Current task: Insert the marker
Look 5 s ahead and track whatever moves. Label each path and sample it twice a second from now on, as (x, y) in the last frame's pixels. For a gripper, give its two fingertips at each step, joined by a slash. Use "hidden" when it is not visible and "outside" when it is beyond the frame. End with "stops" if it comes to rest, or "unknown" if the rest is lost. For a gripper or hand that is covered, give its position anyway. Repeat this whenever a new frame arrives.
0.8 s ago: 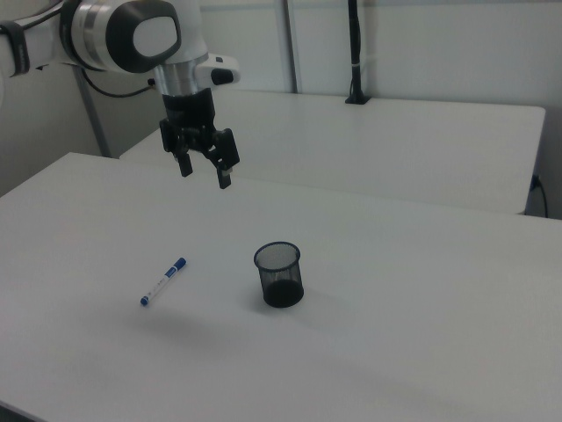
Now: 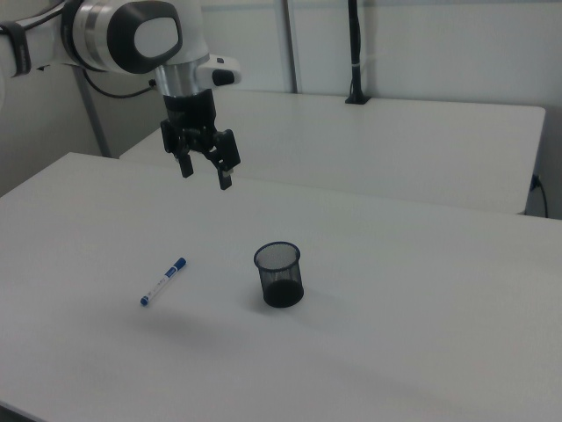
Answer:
blue and white marker: (163, 281) (163, 281) (163, 281) (163, 281) (164, 281) (166, 279) (164, 257) (159, 220) (199, 209) (252, 207) (287, 199)
gripper: (227, 187)/(192, 176) (212, 197)/(177, 188) (199, 224)/(168, 216) (184, 257)/(160, 253) (182, 273)/(170, 271) (180, 272)/(174, 271) (183, 242)/(177, 241) (170, 201)/(163, 199) (202, 194)/(195, 192) (284, 191)/(277, 189) (308, 175)/(301, 173)

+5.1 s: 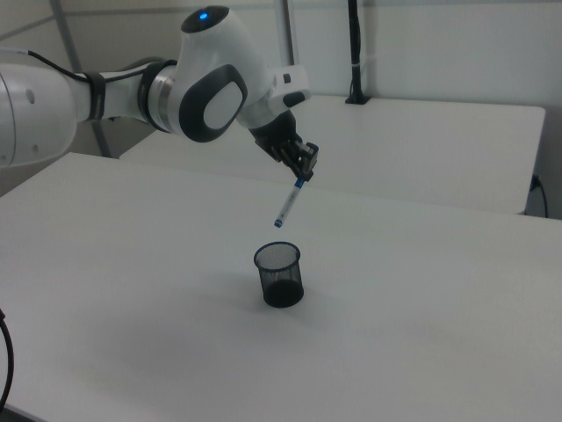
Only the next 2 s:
blue and white marker: (292, 198) (288, 218) (286, 236) (285, 250) (284, 261)
gripper: (309, 177)/(303, 175) (302, 205)/(296, 203) (303, 216)/(296, 214) (303, 226)/(295, 223) (306, 225)/(277, 214)

